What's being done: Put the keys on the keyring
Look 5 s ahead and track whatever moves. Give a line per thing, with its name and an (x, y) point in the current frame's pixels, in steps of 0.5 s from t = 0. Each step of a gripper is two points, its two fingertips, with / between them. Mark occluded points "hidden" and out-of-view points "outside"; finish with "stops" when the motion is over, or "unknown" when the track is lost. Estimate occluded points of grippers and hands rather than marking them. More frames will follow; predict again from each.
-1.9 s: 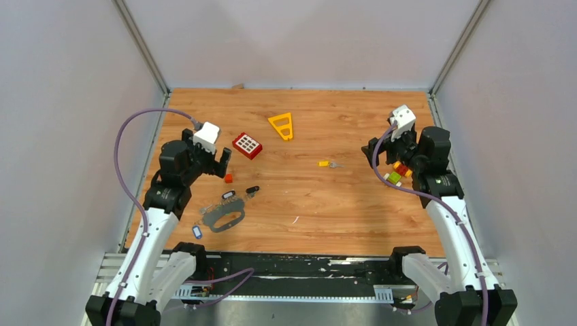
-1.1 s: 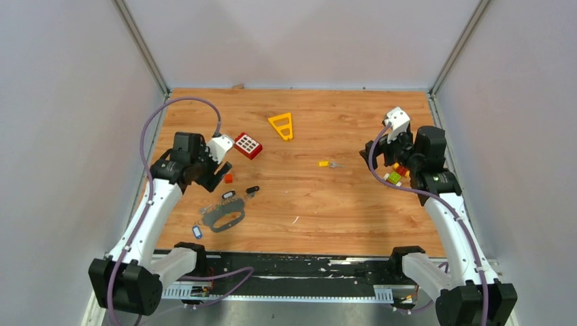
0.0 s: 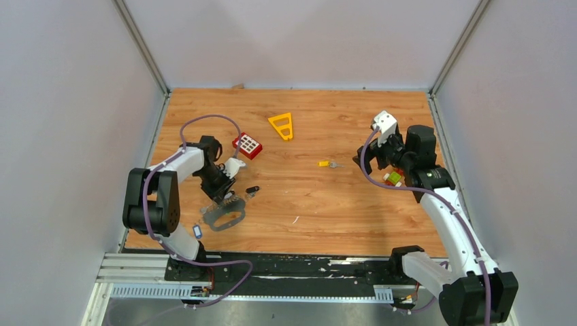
metal keyring plate: (224, 214) (231, 210) (254, 205) (271, 202) (272, 203) (273, 204) (272, 205) (271, 206) (270, 207) (284, 208) (295, 206)
key with blue tag: (197, 231) (205, 217) hidden hidden hidden hidden hidden hidden hidden hidden hidden
robot's left gripper: (217, 202)/(220, 205) (224, 197)/(224, 197) (259, 186)/(259, 186) (290, 198)/(290, 198) (287, 193)/(289, 210) (280, 194)/(284, 210) (282, 201)/(284, 215) (285, 208)/(285, 211) (286, 208)/(286, 208) (292, 199)/(292, 199) (300, 190)/(300, 190)
robot's right gripper: (353, 158)/(374, 140) (353, 160)/(374, 143) (350, 162)/(370, 143) (351, 162)/(370, 143) (351, 162)/(371, 143) (350, 163)/(370, 144) (350, 163)/(369, 144) (350, 165)/(369, 146) (350, 165)/(368, 146) (345, 168)/(361, 148) (325, 180)/(332, 158)

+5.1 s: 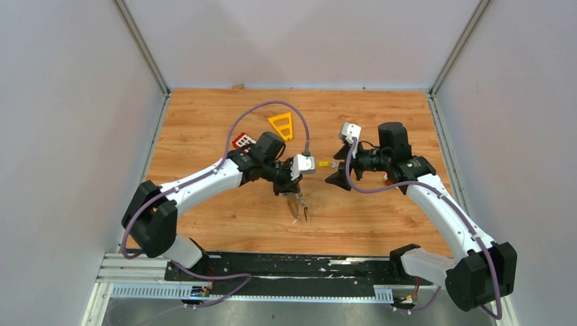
metal keyring plate: (297, 205) (285, 216) (285, 215) (285, 215) (283, 216) (281, 218) (280, 219) (280, 220) (273, 230) stops
key with green tag: hidden hidden (306, 201) (306, 201) (304, 202) (303, 203) (301, 203) (298, 205) (294, 216) stops
robot's left gripper: (299, 192)/(299, 192) (301, 211)/(301, 213) (295, 176)/(299, 186) (296, 192)/(299, 200) (297, 202)/(298, 206) (294, 202)/(296, 209) (293, 205)/(293, 207) (292, 206)/(292, 206) (285, 218)/(285, 218) (284, 204)/(285, 213) (287, 210)/(286, 218)
robot's right gripper: (326, 180)/(333, 158) (331, 180)/(339, 158) (332, 180)/(342, 158) stops

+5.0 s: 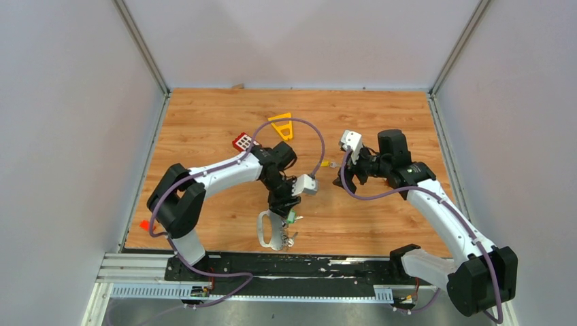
metal keyring plate: (273, 230) (273, 230) (273, 230) (273, 230) (273, 230) (274, 229) (276, 227) (287, 218) (307, 200) (313, 193) (311, 195)
key with blue tag: hidden (288, 193) hidden hidden hidden hidden hidden hidden (298, 187) hidden hidden
robot's left gripper: (287, 211)/(286, 219) (283, 228)/(280, 235) (284, 225)/(282, 230) (286, 224)/(282, 233) (285, 229)/(282, 235) (282, 232)/(282, 233) (283, 229)/(283, 229) (290, 213)/(290, 213) (307, 189)/(307, 189) (313, 182)/(313, 182) (316, 185)/(316, 185)
robot's right gripper: (334, 182)/(344, 161) (337, 179)/(348, 158) (337, 179)/(348, 158) (337, 180)/(348, 159) (337, 180)/(348, 159) (336, 181)/(347, 160) (336, 182)/(347, 162) (336, 181)/(347, 159) (331, 172)/(338, 150) (323, 179)/(326, 164) (318, 186)/(320, 172)

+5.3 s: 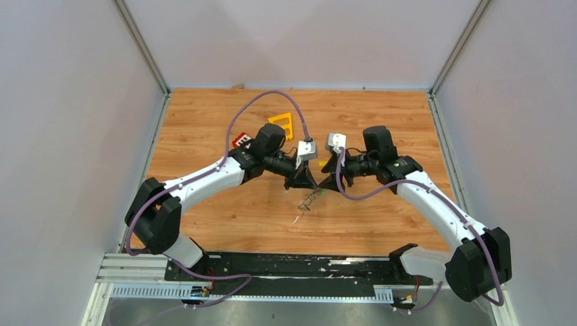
metal keyring plate: (310, 198) (312, 199) (312, 199) (314, 197) (315, 196) (317, 197) (321, 194) stops
robot's left gripper: (317, 188)/(317, 188) (317, 189)/(317, 189) (317, 188)/(317, 188) (318, 186)/(318, 186) (317, 186)/(317, 186) (315, 183)/(315, 187) (310, 176)/(309, 182) (312, 174)/(311, 179) (316, 175)/(316, 179) (318, 176)/(317, 181) (320, 179)/(319, 181)
robot's right gripper: (319, 185)/(321, 172) (319, 187)/(320, 177) (318, 188)/(319, 180) (317, 190)/(318, 184) (317, 187)/(317, 186) (319, 186)/(319, 185) (323, 188)/(323, 187) (323, 179)/(323, 178) stops

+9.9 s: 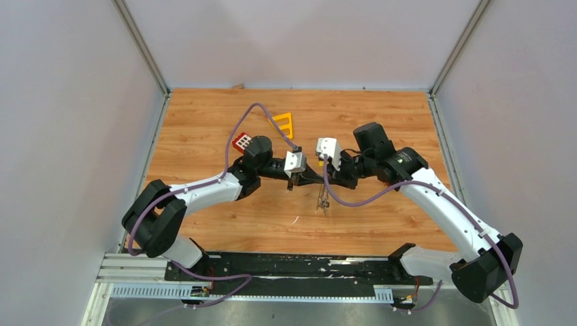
metal keyring plate: (324, 192) (325, 190) (325, 190) (325, 191) (327, 190) (334, 189) (345, 188) (351, 190) (356, 193) stops
key with yellow tag: (328, 164) (328, 164) (328, 164) (328, 164) (328, 164) (328, 164) (328, 164) (328, 164) (327, 166) (312, 180) (290, 196)
robot's left gripper: (325, 182)/(325, 182) (325, 181)/(325, 181) (326, 181)/(326, 181) (326, 183)/(326, 183) (326, 183)/(326, 183) (322, 171)/(321, 184) (324, 154)/(328, 165) (325, 156)/(331, 161) (329, 160)/(333, 163) (321, 175)/(321, 175) (284, 201)/(286, 208)
robot's right gripper: (327, 182)/(328, 181) (331, 184)/(332, 175) (328, 184)/(329, 179) (328, 183)/(328, 180) (328, 181)/(328, 180) (336, 181)/(336, 180) (351, 179)/(352, 178) (360, 181)/(360, 181) stops

